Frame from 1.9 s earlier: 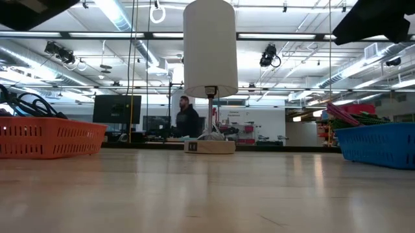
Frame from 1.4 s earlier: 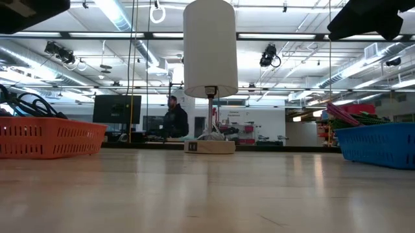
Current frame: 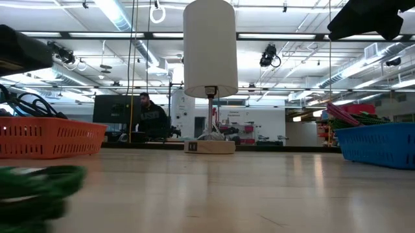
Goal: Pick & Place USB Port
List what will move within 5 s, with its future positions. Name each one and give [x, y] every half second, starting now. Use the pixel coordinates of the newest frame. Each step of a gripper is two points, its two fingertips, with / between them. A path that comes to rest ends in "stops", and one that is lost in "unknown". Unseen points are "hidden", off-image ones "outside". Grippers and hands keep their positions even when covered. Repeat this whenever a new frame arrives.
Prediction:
green coiled cable: [23, 197] [91, 105] hidden hidden hidden hidden hidden hidden [367, 44] [381, 72] [382, 81]
robot's left gripper: outside [135, 55]/[135, 54] outside outside outside outside outside outside outside stops
robot's right gripper: [328, 30]/[329, 38] [328, 30]/[329, 37] outside outside outside outside outside outside [354, 40]/[354, 41] [365, 67]/[365, 68] [364, 72]/[364, 73]

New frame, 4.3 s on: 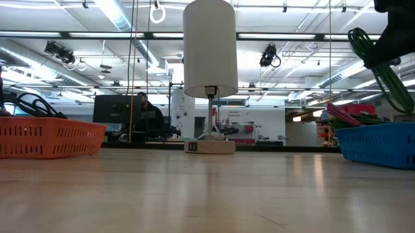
green coiled cable: [381, 70] [381, 76] [383, 87] [376, 101] [368, 114] stops
robot's left gripper: outside outside outside outside outside outside outside outside [124, 15]/[121, 8] [121, 45]/[119, 39] [120, 58]/[118, 52]
robot's right gripper: [364, 63]/[365, 64] [363, 69]/[364, 69] [366, 77]/[366, 78] [375, 98]/[375, 98] [366, 92]/[370, 96] [343, 66]/[345, 71] outside outside/[308, 5] outside/[329, 6] [327, 36]/[323, 43] [339, 47]/[332, 55]

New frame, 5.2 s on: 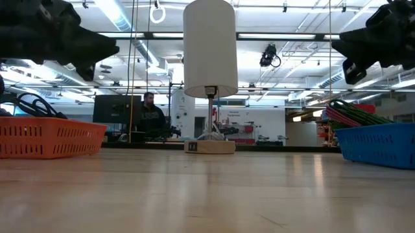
robot's left gripper: [120, 48]/[117, 42] [119, 62]/[117, 57] [119, 62]/[117, 57] [122, 63]/[121, 59] [118, 44]/[118, 39] [103, 31]/[98, 24] [103, 52]/[97, 46] stops
robot's right gripper: [338, 40]/[332, 47] [339, 57]/[333, 64] stops

